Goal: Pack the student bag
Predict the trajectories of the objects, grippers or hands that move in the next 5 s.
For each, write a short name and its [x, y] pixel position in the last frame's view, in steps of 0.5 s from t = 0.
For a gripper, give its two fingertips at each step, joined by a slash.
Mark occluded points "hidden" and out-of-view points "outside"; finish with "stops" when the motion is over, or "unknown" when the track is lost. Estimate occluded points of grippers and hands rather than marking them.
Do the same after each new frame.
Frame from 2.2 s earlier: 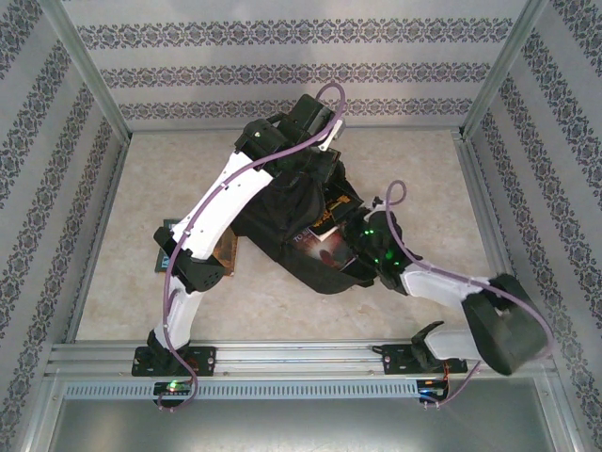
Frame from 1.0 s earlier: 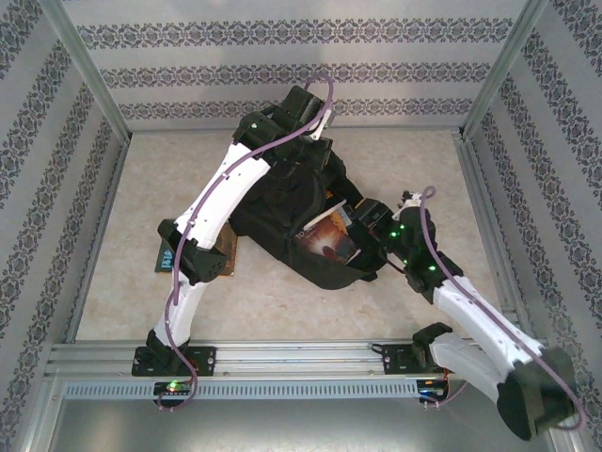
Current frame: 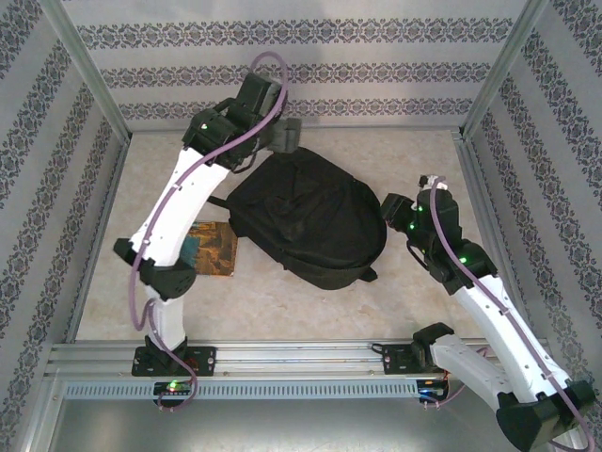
black backpack: [307, 218] [307, 218] [307, 218] [311, 212] [317, 205] [323, 199] stops
teal and orange book: [197, 248] [197, 248] [200, 251] [209, 260] [220, 271] [231, 282] [231, 282] [234, 282] [248, 282] stops
robot's left gripper: [253, 126]/[290, 131] [185, 212]/[213, 202] [204, 243]/[218, 234] [213, 262]/[225, 254] [218, 268]/[228, 263] [233, 276]/[246, 274] [219, 300]/[228, 296] [217, 302]/[227, 297] [223, 274]/[235, 269] [213, 284]/[227, 275] [213, 293]/[227, 284]
robot's right gripper: [388, 199]/[399, 204] [374, 213]/[383, 214] [348, 217]/[354, 217] [292, 233]/[297, 232] [258, 254]/[263, 252] [271, 231]/[278, 228] [253, 241]/[258, 239] [260, 254]/[265, 251] [281, 274]/[286, 271] [266, 262]/[279, 255] [260, 266]/[273, 260]

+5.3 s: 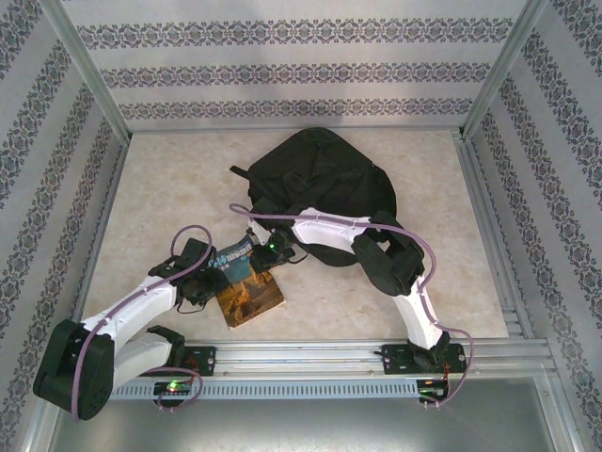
teal and orange book: [245, 282] [243, 282] [245, 279] [252, 256] [257, 233] [259, 217] [250, 196] [241, 174] [232, 157] [226, 144] [230, 143]
robot's left gripper: [214, 294]/[225, 286] [214, 293]/[224, 286] [213, 291]/[229, 279] [209, 270]/[230, 256] [237, 241]/[249, 228] [254, 219]/[256, 212] [259, 206]/[260, 204] [228, 172]/[228, 171] [214, 157]/[214, 155] [213, 146]/[212, 144] [219, 146]/[218, 144]
robot's right gripper: [257, 271]/[267, 267] [252, 268]/[258, 268] [256, 273]/[258, 273] [258, 248]/[260, 248] [272, 226]/[273, 227] [281, 221]/[283, 222] [290, 210]/[297, 215] [311, 191]/[325, 194] [287, 170]/[296, 188] [258, 159]/[263, 177] [247, 151]/[251, 165]

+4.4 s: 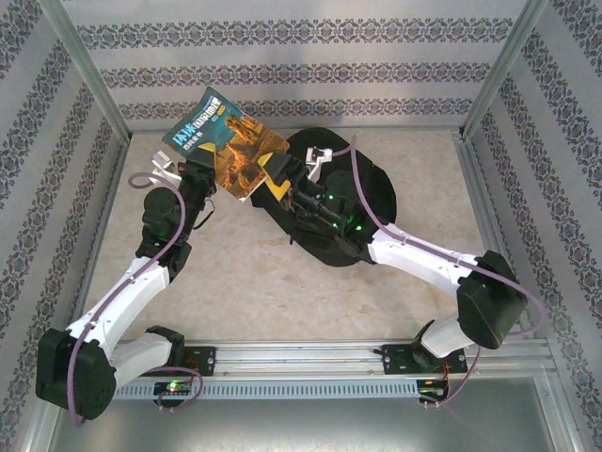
black backpack: [325, 196] [325, 196] [325, 196] [325, 196] [325, 196] [321, 195] [313, 194] [305, 194] [304, 197] stops
teal and orange book: [226, 144] [229, 142] [231, 144] [336, 158] [420, 209] [414, 216] [404, 212] [393, 208] [382, 207] [371, 205] [371, 207]
robot's left gripper: [213, 147]/[213, 145] [218, 146]/[218, 144] [221, 149]/[220, 147] [278, 167]/[291, 160] [322, 190]/[348, 200] [317, 186]/[328, 191] [314, 178]/[314, 178] [306, 171]/[306, 171] [297, 178]/[310, 176] [343, 181]/[366, 190] [345, 194]/[367, 203]
robot's right gripper: [261, 160]/[267, 179] [248, 155]/[252, 170] [250, 153]/[251, 155] [343, 163]/[346, 164] [425, 212]/[429, 215] [425, 220]/[429, 222] [423, 218]/[427, 220] [398, 208]/[401, 210] [380, 205]/[381, 208] [374, 204]/[375, 207] [373, 204]/[374, 207]

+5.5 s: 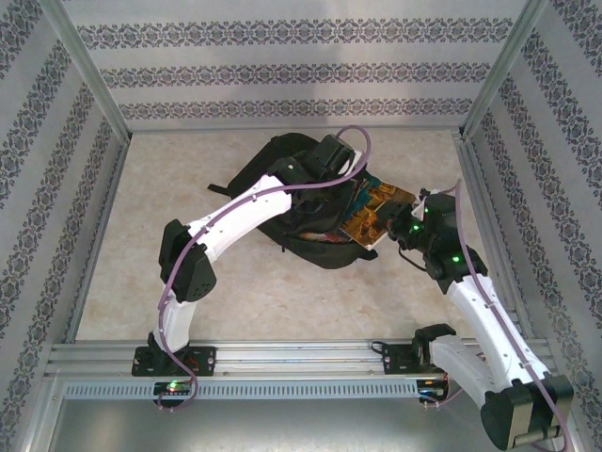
black backpack: [303, 201] [305, 205] [307, 209] [308, 210] [308, 209] [307, 212] stops
teal and orange book: [373, 209] [362, 212] [351, 215] [328, 201] hidden hidden hidden hidden hidden hidden hidden
robot's left gripper: [352, 192]/[352, 193] [315, 160]/[316, 160] [317, 157]/[318, 158] [324, 162]/[324, 162] [330, 163]/[331, 163] [324, 167]/[325, 167] [332, 173]/[333, 173] [316, 185]/[336, 187] [292, 184]/[316, 185] [231, 201]/[250, 190] [215, 222]/[235, 209]
robot's right gripper: [375, 210]/[377, 212] [375, 222]/[377, 224] [360, 217]/[361, 220] [341, 203]/[341, 207] [300, 186]/[302, 189] [299, 197]/[311, 209] [345, 215]/[359, 225] [393, 234]/[407, 242] [378, 235]/[390, 238] [299, 261]/[311, 256] [265, 251]/[284, 245]

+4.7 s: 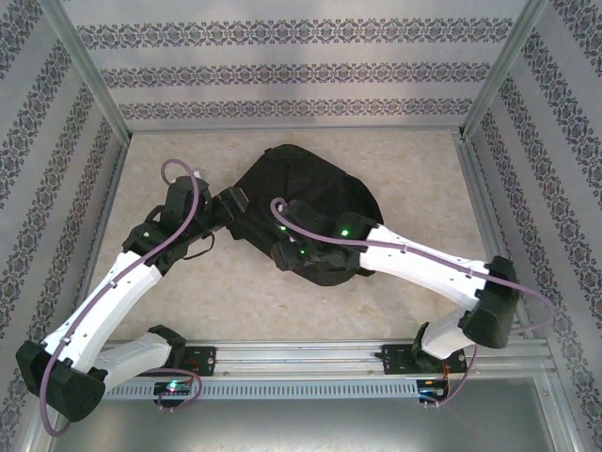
robot's left gripper: [223, 209]/[242, 198] [214, 228]/[234, 214] [215, 236]/[234, 222] [213, 238]/[232, 224] [213, 236]/[233, 222] [233, 232]/[250, 217] [245, 226]/[248, 224] [246, 225]/[246, 225] [245, 223]/[245, 223] [232, 209]/[245, 201] [249, 240]/[263, 230]
robot's right gripper: [280, 257]/[298, 250] [262, 245]/[280, 241] [277, 260]/[293, 258] [277, 261]/[287, 260] [287, 262]/[288, 262] [288, 257]/[289, 257] [291, 260]/[292, 260] [307, 269]/[308, 269] [326, 275]/[326, 275] [308, 280]/[308, 280] [288, 276]/[289, 276]

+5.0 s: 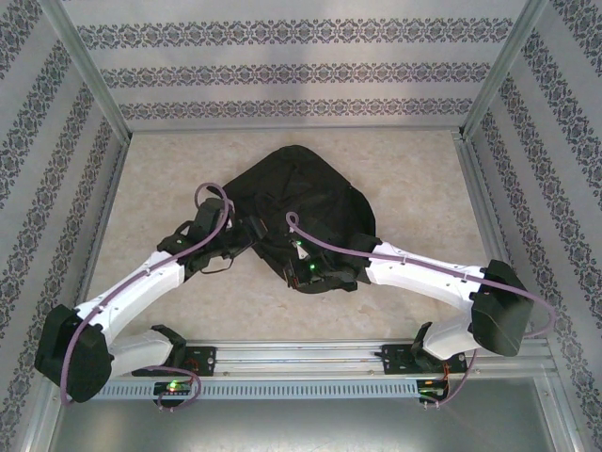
black backpack: [300, 218] [300, 218] [299, 216] [295, 218] [293, 219] [293, 219] [293, 219] [293, 219] [293, 219] [291, 222] [285, 222]
robot's left gripper: [248, 240]/[263, 230] [260, 239]/[261, 238] [253, 231]/[253, 231] [243, 225]/[252, 221] [249, 249]/[260, 242] [258, 252]/[267, 246] [253, 261]/[265, 255] [256, 261]/[268, 254] [262, 258]/[262, 258] [252, 260]/[252, 259] [235, 247]/[236, 246]
robot's right gripper: [288, 276]/[289, 276] [290, 277]/[290, 277] [305, 277]/[306, 277] [292, 279]/[292, 279] [282, 274]/[282, 274] [282, 275]/[282, 276] [282, 276]/[283, 276] [284, 278]/[285, 278] [291, 283]/[292, 283] [311, 291]/[311, 291] [306, 283]/[307, 283]

